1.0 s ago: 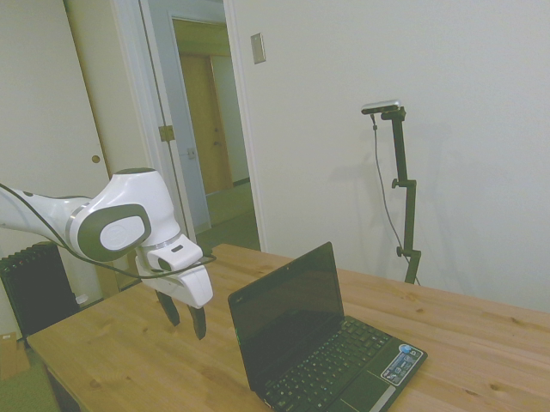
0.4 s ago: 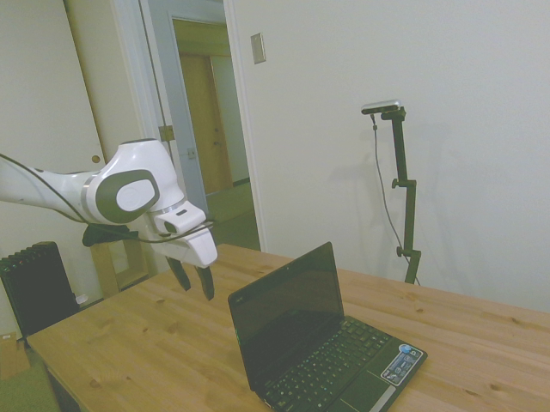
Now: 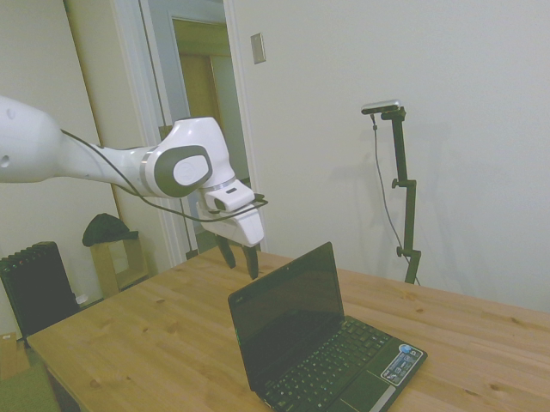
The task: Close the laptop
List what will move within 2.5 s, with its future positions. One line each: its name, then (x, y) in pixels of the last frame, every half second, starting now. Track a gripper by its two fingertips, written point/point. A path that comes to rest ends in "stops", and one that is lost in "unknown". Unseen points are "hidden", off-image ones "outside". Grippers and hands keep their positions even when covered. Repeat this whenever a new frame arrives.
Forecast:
black laptop: (320, 340) (320, 340) (320, 340) (327, 351) (335, 363) (342, 374)
gripper: (254, 277)/(234, 267) (262, 272)/(243, 262) (260, 272)/(251, 266) (274, 281)/(271, 279) (308, 307)/(308, 307) (342, 387)/(342, 387)

